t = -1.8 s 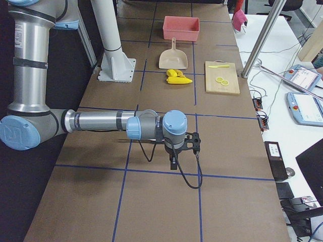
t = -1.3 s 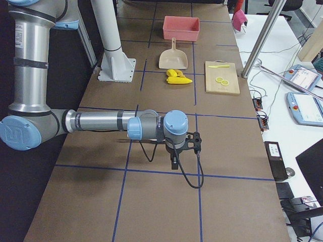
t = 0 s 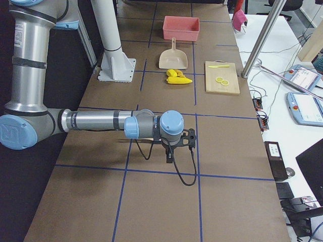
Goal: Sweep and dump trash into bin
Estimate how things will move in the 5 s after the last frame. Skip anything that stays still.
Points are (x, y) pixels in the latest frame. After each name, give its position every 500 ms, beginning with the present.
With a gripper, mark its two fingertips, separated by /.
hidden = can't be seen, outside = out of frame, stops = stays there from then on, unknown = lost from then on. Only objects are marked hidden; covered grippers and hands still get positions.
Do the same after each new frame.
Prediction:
beige hand brush with black bristles: (153, 138) (153, 138) (153, 138) (153, 138) (153, 138) (155, 132) (158, 125) (161, 118) (164, 109) (167, 100) (169, 93)
robot's left gripper: outside/(177, 2) (181, 2)/(178, 5) (185, 11)/(179, 13) (184, 23)/(176, 23) (183, 28)/(175, 29) (181, 33)/(172, 34) (178, 40)/(168, 40) (175, 45)/(166, 45) (175, 48)/(166, 48) (174, 49)/(169, 50) (177, 49)/(174, 49)
robot's right gripper: (169, 140)/(169, 158) (158, 133)/(156, 149) (149, 134)/(148, 148) (147, 130)/(147, 143) (144, 129)/(144, 141) (143, 131)/(143, 141) (145, 130)/(145, 133) (149, 118)/(149, 122) (154, 108)/(154, 112) (158, 99)/(158, 102) (160, 92)/(161, 95)

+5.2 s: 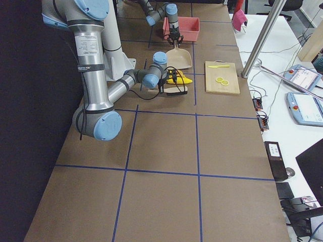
beige hand brush with black bristles: (170, 91) (170, 88) (171, 85) (171, 81) (172, 78) (173, 74) (173, 72) (172, 70) (171, 73) (169, 82) (168, 91)
beige dustpan: (177, 56) (177, 58) (177, 61) (178, 63) (178, 66) (179, 68) (179, 69) (180, 69) (182, 67) (186, 61) (189, 55)
yellow toy corn cob: (179, 81) (179, 80) (180, 80) (181, 79) (183, 77) (185, 75) (185, 75) (186, 75) (187, 72) (191, 65) (194, 59)
small yellow oval toy food: (172, 73) (172, 73) (172, 73) (171, 72) (171, 70) (171, 69) (171, 70) (171, 73) (173, 71) (177, 65) (180, 58)
tan toy ginger root: (180, 74) (180, 74) (181, 75) (182, 73) (183, 71) (184, 68) (187, 69) (189, 71) (192, 69) (195, 63) (198, 56)
robot's left gripper: (178, 49)/(174, 49) (178, 49)/(174, 49) (177, 51)/(174, 51) (177, 55)/(174, 55) (177, 57)/(174, 57) (178, 58)/(174, 59) (178, 60)/(175, 60) (179, 61)/(175, 61) (179, 60)/(176, 61) (182, 58)/(178, 60) (184, 48)/(180, 49)
robot's right gripper: (160, 90)/(161, 93) (160, 88)/(161, 91) (162, 85)/(162, 87) (165, 79)/(165, 82) (166, 74)/(166, 77) (166, 73)/(166, 76) (164, 70)/(164, 73) (163, 69)/(162, 71) (160, 67)/(160, 70) (158, 78)/(158, 81) (157, 92)/(157, 95)

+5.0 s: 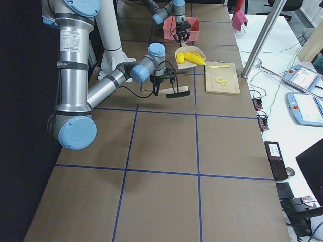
beige hand brush with black bristles: (168, 92) (168, 98) (168, 101) stops
beige dustpan: (190, 55) (191, 38) (191, 25) (192, 16) (192, 7) (190, 7) (190, 7) (192, 4) (194, 3) (195, 7) (186, 26)
yellow toy corn cob: (194, 58) (195, 41) (195, 28) (194, 18) (194, 10) (190, 22) (187, 28) (185, 27) stops
small yellow oval toy food: (180, 58) (181, 40) (182, 27) (183, 18) (183, 10) (183, 12) (182, 14) hidden hidden hidden hidden
tan toy ginger root: (198, 56) (198, 39) (198, 26) (199, 15) (199, 6) hidden hidden hidden hidden hidden hidden
robot's left gripper: (184, 47)/(180, 47) (185, 30)/(181, 31) (186, 14)/(183, 14) (185, 2)/(182, 3) outside/(185, 0) outside/(187, 0) outside outside outside outside (187, 24)/(183, 24)
robot's right gripper: (157, 92)/(157, 96) (157, 101)/(157, 104) (158, 102)/(158, 105) (158, 101)/(158, 105) (158, 101)/(158, 104) (158, 102)/(158, 105) (158, 101)/(158, 104) (159, 101)/(158, 104) (159, 102)/(159, 105) stops

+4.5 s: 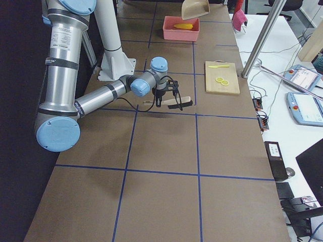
beige hand brush with black bristles: (169, 103) (169, 103) (169, 102) (169, 102) (169, 102) (169, 102) (169, 105) (166, 114) (163, 124) (161, 128) (159, 132)
beige dustpan: (195, 7) (186, 25) (177, 44) (172, 54) (173, 56) (174, 58) stops
robot's left gripper: outside (188, 23)/(184, 23) (178, 40)/(174, 39) (174, 48)/(171, 47) (174, 50)/(170, 50) (176, 50)/(172, 50) (177, 49)/(173, 49) (183, 46)/(174, 46) (190, 32)/(180, 35) (194, 17)/(185, 20) (195, 12)/(186, 16)
robot's right gripper: (159, 103)/(159, 106) (159, 103)/(159, 107) (159, 103)/(159, 106) (159, 102)/(159, 105) (159, 101)/(159, 105) (159, 102)/(159, 105) (160, 103)/(159, 106) (159, 105)/(159, 108) (153, 122)/(152, 125) (148, 131)/(148, 134) (150, 129)/(150, 133)

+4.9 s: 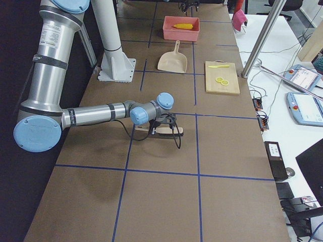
robot's left gripper: (195, 12)/(186, 16) (195, 11)/(186, 15) (196, 9)/(187, 13) (195, 4)/(187, 9) (191, 1)/(186, 5) outside/(184, 1) outside outside outside outside outside
robot's right gripper: (150, 129)/(150, 133) (151, 129)/(150, 133) (154, 123)/(153, 134) (164, 125)/(163, 140) (167, 132)/(165, 148) (169, 135)/(168, 152) (174, 145)/(175, 163) (181, 148)/(183, 166) (181, 149)/(183, 167) stops

